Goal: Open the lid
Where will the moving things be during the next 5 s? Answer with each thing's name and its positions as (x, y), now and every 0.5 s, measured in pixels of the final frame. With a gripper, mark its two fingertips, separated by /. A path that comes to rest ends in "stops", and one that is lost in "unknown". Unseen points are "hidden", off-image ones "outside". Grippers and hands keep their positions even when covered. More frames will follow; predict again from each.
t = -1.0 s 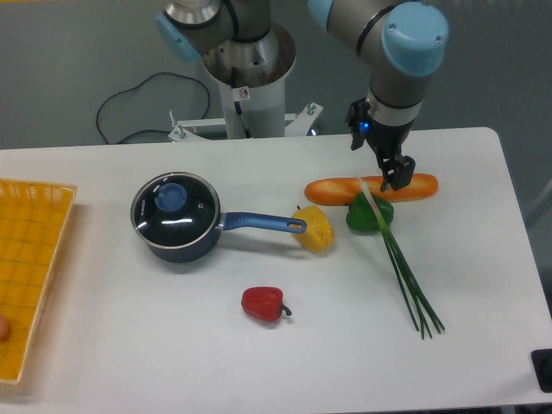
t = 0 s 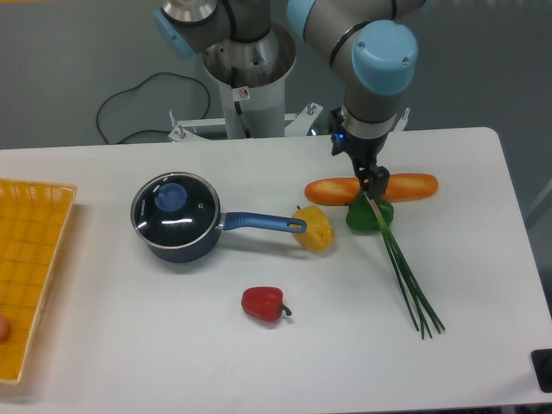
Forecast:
gripper: (363, 193)/(339, 153) (340, 198)/(310, 162) (318, 207)/(282, 175) (289, 216)/(249, 186) (263, 219)/(222, 190) (247, 219)/(209, 189) (226, 213)/(185, 189) (216, 206)/(171, 193) (205, 210)/(162, 196) (197, 203)/(154, 189) (193, 205)/(151, 190)

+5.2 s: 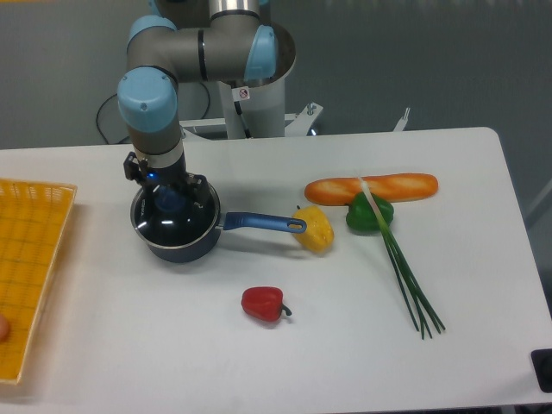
glass lid with blue knob: (175, 210) (175, 210) (175, 210) (175, 210) (175, 210) (175, 210) (175, 210) (176, 211) (177, 213) (178, 216) (201, 223)
gripper: (193, 206)/(151, 191) (193, 207)/(151, 192) (192, 206)/(150, 191) (193, 205)/(152, 190) (191, 205)/(154, 192) (191, 206)/(155, 194) (191, 208)/(155, 196) (190, 208)/(158, 196) (189, 209)/(163, 199) (190, 211)/(163, 201) (205, 221)/(179, 208)

